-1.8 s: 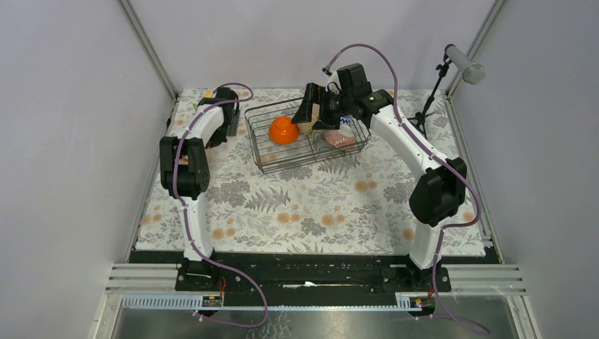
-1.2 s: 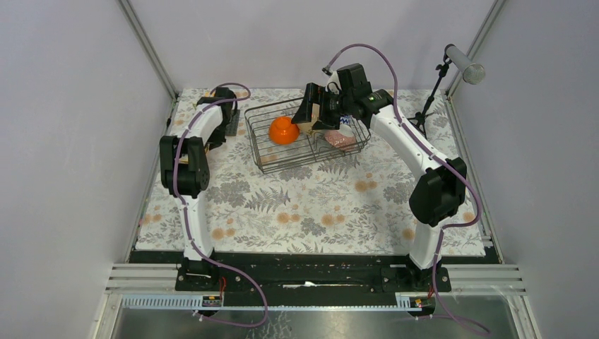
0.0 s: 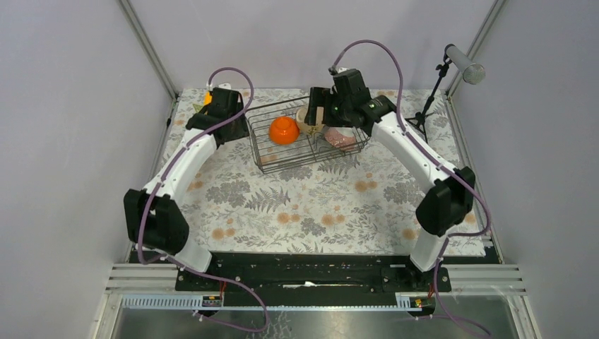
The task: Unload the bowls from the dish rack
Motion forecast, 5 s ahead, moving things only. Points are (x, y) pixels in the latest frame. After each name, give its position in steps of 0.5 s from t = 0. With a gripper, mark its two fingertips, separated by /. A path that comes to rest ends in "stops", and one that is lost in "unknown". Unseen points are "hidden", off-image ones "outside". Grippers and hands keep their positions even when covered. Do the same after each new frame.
pink bowl with black-and-white patterned inside: (341, 138) (341, 138) (341, 138) (341, 138) (341, 138) (341, 138) (339, 137) (337, 135) (331, 129) (324, 127) (317, 128)
robot's left gripper: (230, 136)/(244, 132) (229, 151)/(253, 140) (233, 152)/(257, 140) (235, 153)/(259, 143) (237, 155)/(261, 144) (237, 154)/(261, 144) (236, 154)/(260, 144) (236, 154)/(260, 144) (236, 153)/(260, 144) (242, 150)/(266, 142) (248, 149)/(270, 140)
robot's right gripper: (306, 120)/(331, 121) (318, 119)/(344, 112) (326, 135)/(349, 123) (331, 139)/(352, 124) (330, 144)/(349, 128) (329, 143)/(348, 128) (330, 143)/(345, 129) (330, 141)/(344, 128) (325, 125)/(342, 113) (311, 125)/(330, 116) (303, 123)/(322, 120)

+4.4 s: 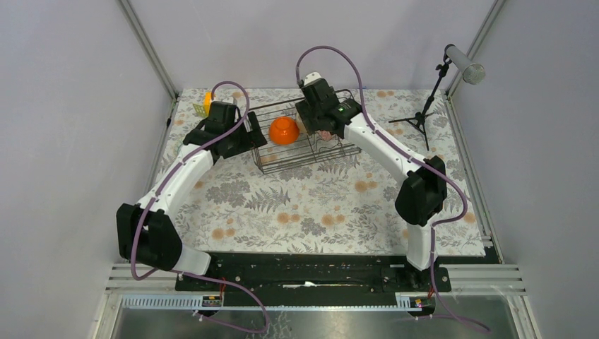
pink bowl with black-and-white patterned inside: (325, 127) (318, 128) (318, 129) (313, 130) (303, 129) (297, 128) (292, 130) (285, 136) stops
robot's left gripper: (242, 150)/(265, 142) (247, 149)/(269, 140) (261, 152)/(280, 143) (271, 141)/(286, 134) (278, 136)/(289, 129) (279, 135)/(288, 129) (282, 133)/(286, 130) (275, 140)/(275, 140) stops
robot's right gripper: (312, 125)/(332, 115) (301, 125)/(321, 121) (310, 122)/(326, 127) (309, 121)/(323, 128) (303, 120)/(314, 129) (300, 119)/(309, 129) (296, 121)/(304, 131) (295, 128)/(309, 138) (292, 135)/(307, 134) stops

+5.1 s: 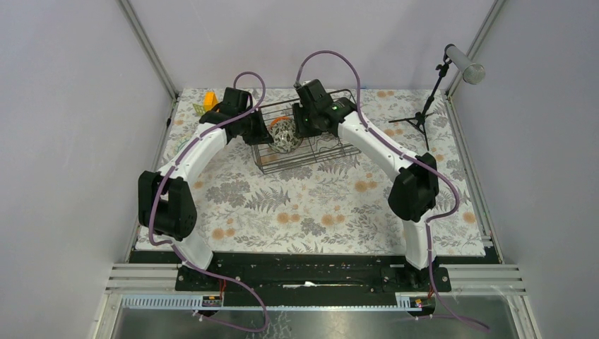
pink bowl with black-and-white patterned inside: (285, 137) (293, 139) (313, 144) (352, 155) (380, 163) (383, 159) (381, 164) stops
robot's left gripper: (273, 141)/(273, 141) (269, 139)/(279, 136) (252, 127)/(268, 123) (238, 132)/(257, 126) (226, 140)/(252, 130) (230, 142)/(256, 134) (237, 142)/(262, 135) (240, 143)/(264, 137) (241, 148)/(265, 142) (244, 149)/(268, 144) (248, 153)/(271, 148)
robot's right gripper: (296, 135)/(304, 134) (309, 136)/(309, 136) (327, 139)/(327, 139) (367, 166)/(367, 166) (392, 175)/(392, 176) (393, 171)/(393, 172) (392, 173)/(394, 176) (396, 162)/(407, 173) (364, 123)/(388, 133) (317, 113)/(339, 120) (306, 113)/(326, 120)

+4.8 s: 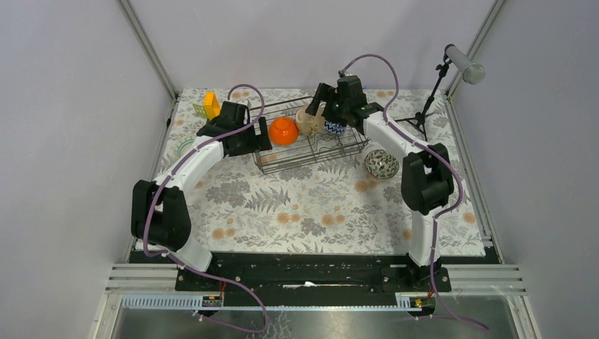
beige bowl: (311, 120) (311, 120) (311, 120) (310, 120) (308, 120) (307, 122) (305, 122) (301, 121) (299, 125) (300, 134) (300, 124)
robot's left gripper: (247, 152)/(271, 147) (248, 153)/(272, 149) (250, 154)/(271, 150) (252, 160)/(267, 157) (255, 160)/(257, 160) (253, 160)/(254, 160) (252, 161)/(258, 161) (244, 152)/(256, 150) (247, 146)/(260, 145) (254, 143)/(267, 141) (251, 130)/(267, 120)
robot's right gripper: (307, 111)/(327, 118) (305, 115)/(325, 123) (304, 118)/(323, 127) (306, 119)/(322, 127) (304, 119)/(320, 126) (303, 123)/(321, 127) (302, 123)/(320, 126) (299, 120)/(317, 123) (298, 127)/(315, 131) (298, 129)/(314, 136) (303, 118)/(317, 129)

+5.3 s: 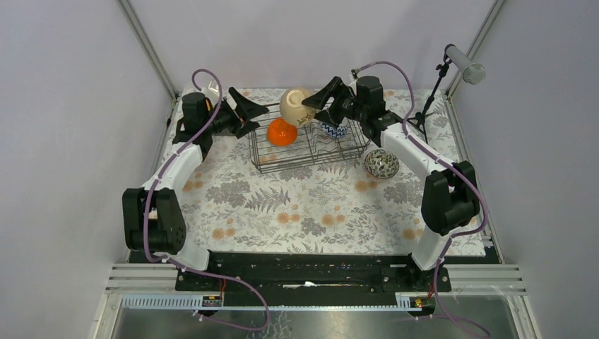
beige bowl: (299, 107) (287, 96) (283, 92) (277, 94) (274, 99) (274, 112) (253, 134) (223, 152) (218, 176) (223, 178) (228, 178)
robot's left gripper: (259, 123)/(267, 109) (263, 104)/(259, 90) (268, 100)/(261, 90) (267, 97)/(264, 93) (265, 92)/(265, 92) (272, 103)/(272, 103) (258, 130)/(258, 130) (230, 141)/(230, 141) (231, 165)/(231, 165) (238, 174)/(239, 173) (240, 175)/(246, 170)
robot's right gripper: (303, 102)/(313, 115) (298, 92)/(302, 106) (296, 89)/(297, 104) (292, 90)/(292, 106) (290, 91)/(290, 108) (291, 103)/(299, 118) (297, 108)/(313, 118) (300, 113)/(320, 120) (302, 120)/(324, 124) (307, 123)/(331, 124) (319, 117)/(345, 113)

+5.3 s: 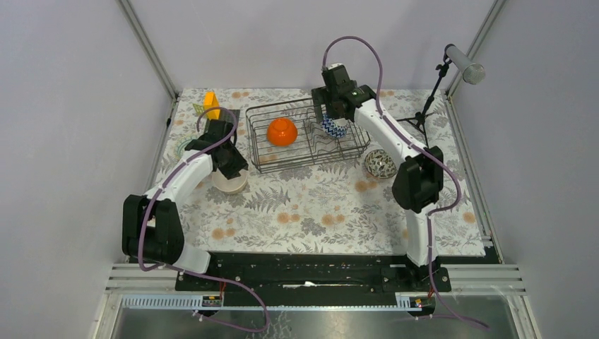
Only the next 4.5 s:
robot's left gripper: (240, 174)/(246, 169) (236, 170)/(245, 164) (239, 166)/(253, 158) (239, 164)/(254, 156) (240, 164)/(254, 156) (240, 164)/(255, 156) (242, 164)/(256, 156) stops

